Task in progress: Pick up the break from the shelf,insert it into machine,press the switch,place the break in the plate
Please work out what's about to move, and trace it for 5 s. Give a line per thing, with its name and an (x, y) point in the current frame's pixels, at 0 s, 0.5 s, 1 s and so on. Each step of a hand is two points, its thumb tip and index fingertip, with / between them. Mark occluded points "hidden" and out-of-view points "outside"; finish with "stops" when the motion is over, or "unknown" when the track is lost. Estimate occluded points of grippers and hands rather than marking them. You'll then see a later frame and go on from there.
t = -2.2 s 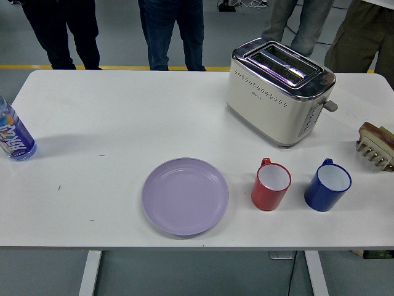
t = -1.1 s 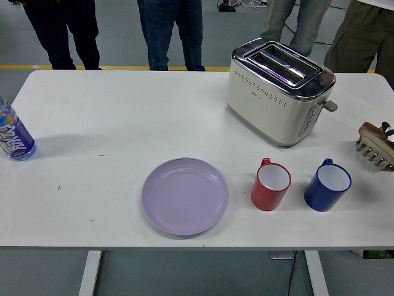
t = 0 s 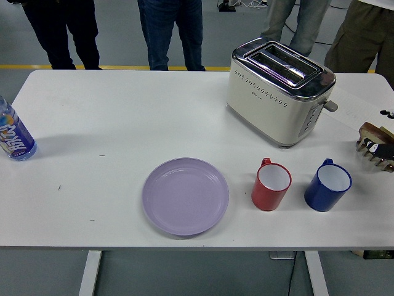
slice of bread: (379, 144) (379, 144) (379, 144) (379, 144) (379, 144) (379, 144) (379, 141) (380, 139) (389, 128) (393, 114) (393, 104)
five-fingered robot hand: (366, 140)/(381, 112) (366, 139)/(380, 114) (367, 140)/(379, 118) (368, 140)/(378, 122) (368, 139)/(376, 125) (374, 137)/(377, 125) (379, 132)/(381, 120) (383, 125)/(385, 113) (392, 113)/(393, 101) (393, 100)/(393, 88) outside

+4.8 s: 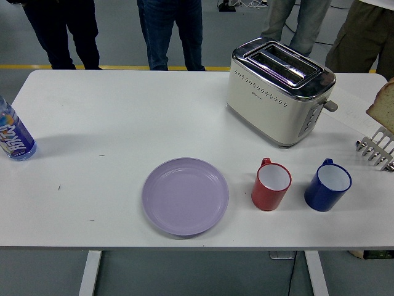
slice of bread: (393, 107) (393, 99) (393, 94) (393, 84) (393, 76) (388, 67) (380, 61) (364, 55) (349, 46) (333, 38) (321, 34)
five-fingered robot hand: outside outside outside outside (393, 57)/(393, 45) (392, 46)/(393, 34) (384, 40)/(386, 27) (369, 32)/(370, 18) (354, 24)/(355, 9) (339, 15)/(340, 1) (326, 9)/(329, 0)

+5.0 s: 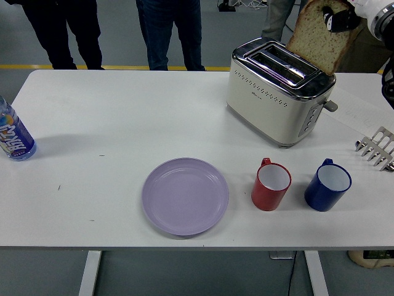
slice of bread: (321, 34) (308, 32) (297, 34) (289, 35) (289, 38) (289, 39) (288, 42) (288, 46) (288, 51) (286, 57) (274, 72)
five-fingered robot hand: (326, 9)/(329, 0) (312, 7)/(315, 0) (300, 8)/(303, 0) (291, 10)/(295, 0) (290, 12)/(294, 0) (289, 13)/(293, 1) (288, 16)/(292, 4) (289, 20)/(292, 9) (289, 25)/(291, 13) (287, 30)/(290, 17) (284, 37)/(288, 15)

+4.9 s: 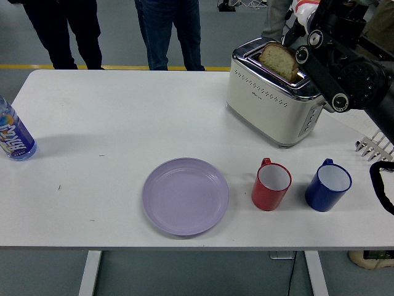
five-fingered robot hand: (284, 39)/(287, 17) (285, 30)/(291, 4) (290, 18)/(298, 0) (303, 6)/(313, 0) (317, 2)/(327, 0) (330, 1)/(340, 0) (343, 6)/(351, 0) (356, 17)/(360, 3) (366, 34)/(368, 18) (372, 53)/(374, 37) (370, 69)/(371, 54)

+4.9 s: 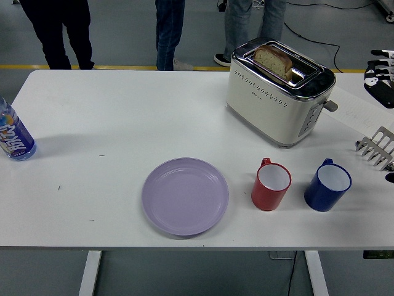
slice of bread: (269, 73) (269, 73) (269, 73) (269, 73) (269, 73) (269, 73) (269, 74) (268, 77) (268, 80) (268, 83) (267, 85)
gray toaster lever: (331, 106) (331, 106) (331, 106) (331, 106) (331, 106) (331, 106) (330, 108) (328, 112) (326, 115) (325, 118) (324, 119)
five-fingered robot hand: (371, 67)/(372, 52) (366, 76)/(366, 62) (360, 87)/(358, 74) (352, 97)/(349, 88) (345, 104)/(341, 97) (341, 108)/(336, 101) (338, 112)/(334, 106) (336, 117)/(331, 110) (332, 120)/(328, 113) (330, 123)/(326, 117) (330, 126)/(326, 119)

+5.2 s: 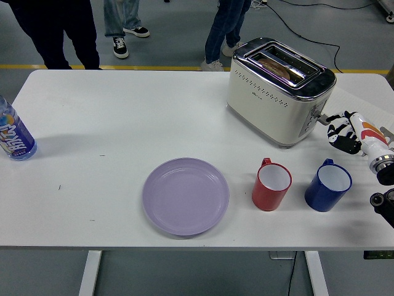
slice of bread: (268, 85) (268, 72) stops
gray toaster lever: (324, 120) (331, 106) stops
five-fingered robot hand: (331, 126)/(327, 120) (340, 128)/(337, 123) (344, 128)/(340, 123) (364, 112)/(361, 105) (367, 95)/(369, 82) (356, 71)/(365, 54) (332, 56)/(348, 32) (313, 47)/(331, 18) (295, 48)/(314, 15) (283, 46)/(300, 12) (276, 50)/(292, 17)

